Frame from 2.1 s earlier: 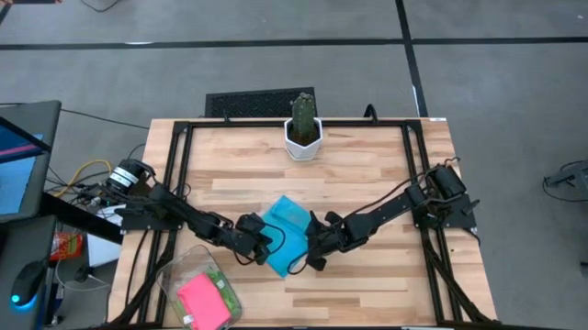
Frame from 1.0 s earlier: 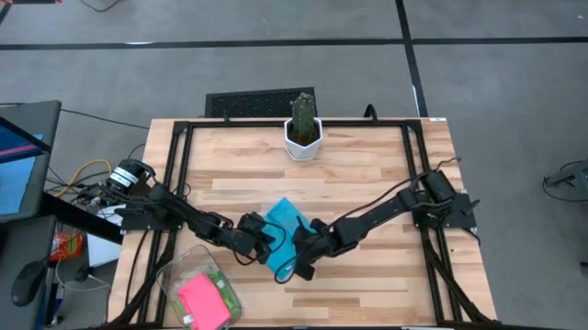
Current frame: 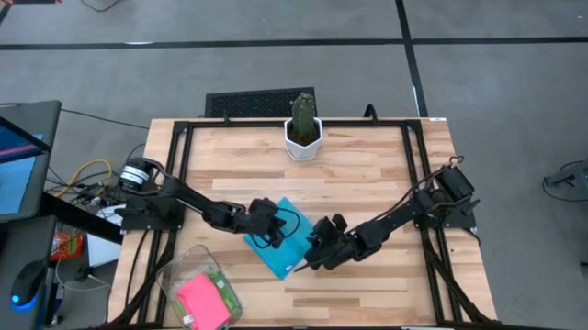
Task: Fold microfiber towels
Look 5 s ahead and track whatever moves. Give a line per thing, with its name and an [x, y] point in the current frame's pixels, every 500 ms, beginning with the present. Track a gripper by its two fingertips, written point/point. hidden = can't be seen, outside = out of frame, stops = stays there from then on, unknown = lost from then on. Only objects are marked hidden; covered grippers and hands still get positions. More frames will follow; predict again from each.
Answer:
robot's left gripper: [286, 221]/[286, 221] [284, 225]/[284, 225] [289, 222]/[289, 222] [283, 216]/[283, 216] [272, 213]/[272, 213] [269, 212]/[269, 212] [274, 215]/[274, 215] [260, 235]/[260, 235] [252, 240]/[252, 240] stops
robot's right gripper: [305, 238]/[309, 233] [313, 234]/[316, 230] [304, 245]/[307, 240] [304, 248]/[307, 244] [305, 248]/[308, 243] [306, 253]/[309, 248] [303, 262]/[305, 257] [291, 278]/[290, 269] [280, 301]/[276, 286] [284, 295]/[281, 282] [287, 292]/[285, 278]

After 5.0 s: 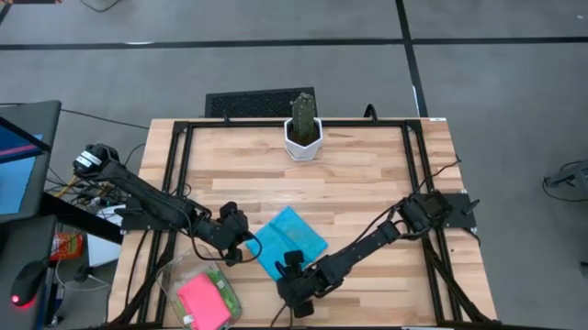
robot's left gripper: [253, 237]/[253, 237] [253, 237]/[253, 237] [253, 236]/[253, 236] [251, 246]/[251, 246] [249, 252]/[247, 256] [251, 247]/[243, 258] [253, 251]/[243, 256] [257, 247]/[246, 248] [257, 249]/[247, 249] [249, 250]/[245, 250] [248, 249]/[248, 249]
robot's right gripper: [287, 292]/[285, 278] [278, 294]/[276, 280] [286, 295]/[283, 282] [288, 289]/[288, 285] [288, 290]/[288, 286] [288, 290]/[288, 286] [287, 290]/[287, 287] [286, 291]/[286, 287] stops

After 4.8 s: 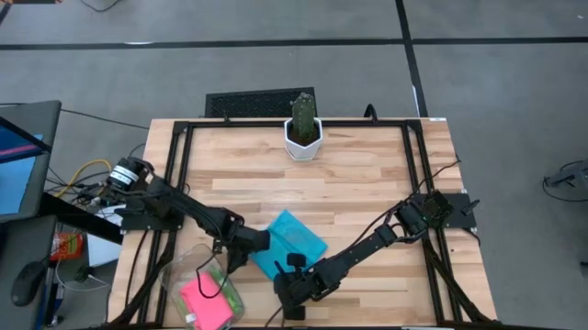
blue microfiber towel: [288, 247] [294, 250] [301, 249] [306, 246] [308, 244] [308, 242] [306, 240] [302, 236] [301, 232] stops
robot's left gripper: [248, 250]/[248, 250] [255, 251]/[255, 251] [273, 246]/[273, 246] [281, 232]/[281, 232] [284, 224]/[284, 224] [288, 222]/[288, 222] [284, 220]/[284, 220] [284, 213]/[284, 213] [285, 212]/[285, 212] [291, 203]/[290, 206] [290, 199]/[288, 207]
robot's right gripper: [285, 291]/[285, 288] [288, 292]/[288, 292] [302, 289]/[302, 288] [313, 273]/[314, 272] [319, 262]/[320, 261] [325, 258]/[325, 257] [325, 251]/[326, 249] [325, 246]/[329, 240] [330, 243]/[335, 236] [334, 229]/[340, 222] [311, 244]/[317, 237]

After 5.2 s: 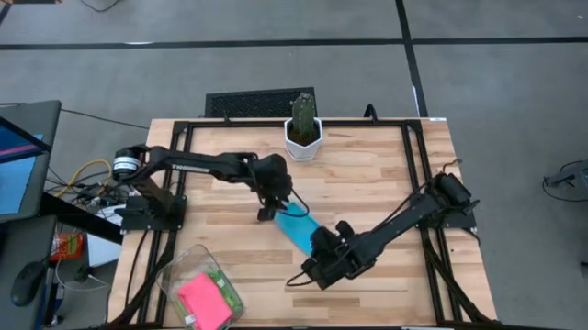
robot's left gripper: [288, 202]/[287, 209] [294, 212]/[294, 212] [297, 207]/[297, 207] [292, 217]/[292, 217] [286, 216]/[286, 216] [285, 216]/[285, 216] [288, 204]/[288, 204] [298, 204]/[298, 204] [299, 202]/[299, 202] [296, 199]/[296, 199] [292, 229]/[292, 229]
robot's right gripper: [311, 247]/[316, 241] [321, 243]/[321, 243] [327, 243]/[328, 243] [312, 243]/[312, 243] [309, 248]/[310, 247] [312, 248]/[312, 247] [312, 238]/[313, 237] [326, 226]/[327, 225] [337, 228]/[338, 227] [332, 243]/[339, 243] [323, 250]/[333, 251]

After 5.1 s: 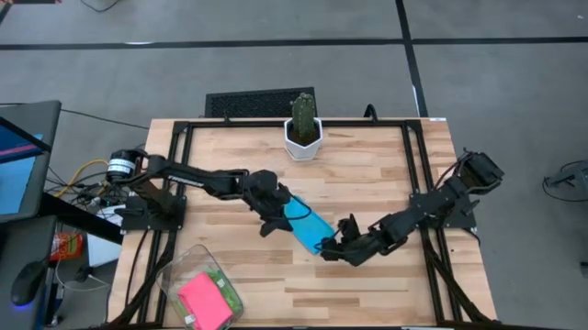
blue microfiber towel: [306, 224] [306, 224] [306, 224] [306, 225] [306, 227] [298, 228] [297, 234] [297, 239] [297, 241] [294, 239] [291, 237]
robot's left gripper: [292, 231]/[292, 231] [295, 218]/[295, 219] [290, 210]/[290, 210] [291, 203]/[292, 208] [290, 211]/[292, 215] [277, 223]/[277, 227] [255, 218]/[258, 223] [268, 217]/[275, 225] [277, 223]/[283, 232] [266, 220]/[275, 229] [262, 225]/[273, 233]
robot's right gripper: [322, 253]/[330, 253] [322, 259]/[329, 258] [331, 237]/[342, 238] [323, 236]/[336, 240] [325, 234]/[333, 236] [324, 234]/[325, 234] [314, 234]/[315, 234] [317, 243]/[318, 243] [319, 244]/[320, 243] [318, 242]/[319, 242] [317, 239]/[318, 239]

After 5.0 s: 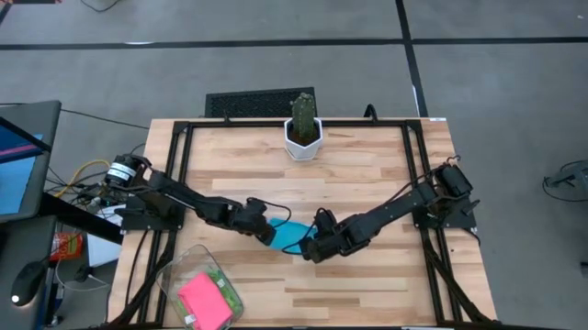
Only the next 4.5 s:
blue microfiber towel: [291, 237] [290, 234] [291, 236] [288, 242] [271, 264] [244, 297] [221, 320] [208, 302] [207, 302] [203, 300]
robot's left gripper: [262, 225]/[273, 233] [266, 226]/[277, 232] [275, 232]/[282, 236] [280, 242]/[281, 242] [265, 244]/[265, 244] [223, 297]/[223, 297] outside [189, 288]/[190, 289] [191, 287]/[192, 290] [183, 273]/[190, 290]
robot's right gripper: [317, 239]/[318, 239] [312, 237]/[313, 237] [310, 237]/[311, 237] [319, 237]/[323, 235] [336, 237]/[348, 230] [336, 238]/[347, 231] [335, 238]/[345, 231] [334, 237]/[343, 230] [334, 237]/[343, 230] [327, 235]/[337, 228]

